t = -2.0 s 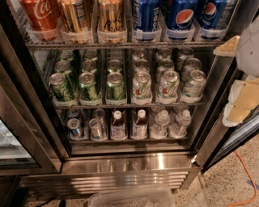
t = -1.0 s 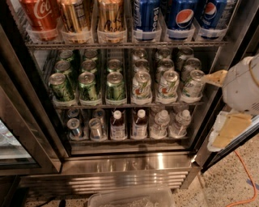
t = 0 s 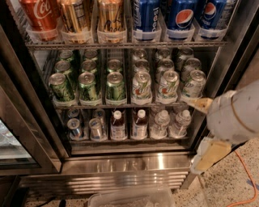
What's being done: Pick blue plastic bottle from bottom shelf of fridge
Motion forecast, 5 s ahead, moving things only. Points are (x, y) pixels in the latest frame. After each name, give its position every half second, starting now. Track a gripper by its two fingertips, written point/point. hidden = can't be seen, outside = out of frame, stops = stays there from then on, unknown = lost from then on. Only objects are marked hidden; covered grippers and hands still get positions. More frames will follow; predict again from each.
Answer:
robot gripper with yellow fingers: (184, 100)/(193, 171) (173, 120)/(175, 185) (170, 127)/(169, 190) (170, 135)/(164, 197) (167, 142)/(155, 200) (165, 146)/(153, 201) (163, 147)/(152, 201) (162, 145)/(146, 197) (158, 139)/(138, 187) (153, 135)/(130, 180) (146, 134)/(126, 181)

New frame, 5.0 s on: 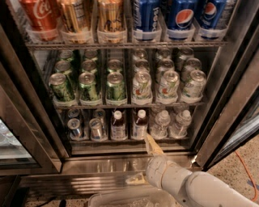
robot gripper with yellow fingers: (146, 134)/(126, 181) (147, 134)/(135, 181) (150, 134)/(136, 180) (155, 135)/(133, 178) (159, 136)/(129, 176) (161, 138)/(127, 174) (164, 140)/(125, 172) (163, 139)/(124, 171) (161, 137)/(122, 167) (159, 135)/(120, 161) (159, 131)/(121, 156)

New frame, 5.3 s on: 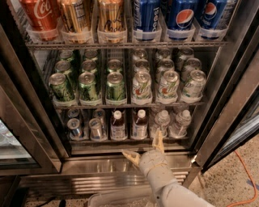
robot gripper with yellow fingers: (159, 129)/(122, 152) (157, 126)/(126, 144) (157, 126)/(128, 140) (157, 126)/(128, 139) (153, 125)/(126, 138) (152, 126)/(127, 137) (152, 125)/(129, 136) (150, 125)/(131, 134) (149, 124)/(130, 132) (149, 123)/(128, 131) (149, 120)/(127, 128)

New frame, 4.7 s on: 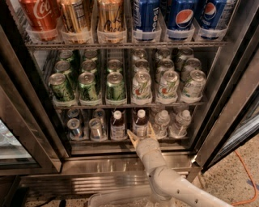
blue-labeled plastic bottle: (140, 125) (140, 125) (140, 125) (139, 125) (139, 125) (139, 125) (139, 125) (140, 123) (141, 122) (143, 124) (147, 131)
blue-labeled plastic bottle: (138, 112) (138, 112) (138, 112) (138, 112) (138, 112) (138, 112) (138, 112) (138, 112) (139, 114) (139, 118) (140, 124)
robot gripper with yellow fingers: (149, 122)/(127, 130) (148, 120)/(128, 128) (148, 120)/(129, 126) (148, 120)/(130, 126) (148, 120)/(130, 126) (148, 120)/(130, 126) (148, 120)/(130, 127) (149, 118)/(130, 124) (150, 117)/(130, 124) (152, 120)/(133, 127) (157, 128)/(137, 136)

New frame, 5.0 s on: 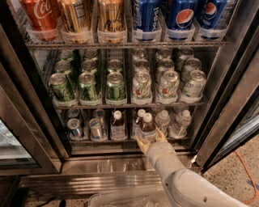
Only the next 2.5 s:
blue-labeled plastic bottle: (147, 131) (149, 139) (147, 146) (146, 145) stops
robot gripper with yellow fingers: (157, 128)/(137, 136) (159, 137)/(139, 146) (157, 142)/(138, 156) (156, 140)/(137, 156) (155, 138)/(137, 156) (154, 136)/(136, 156)

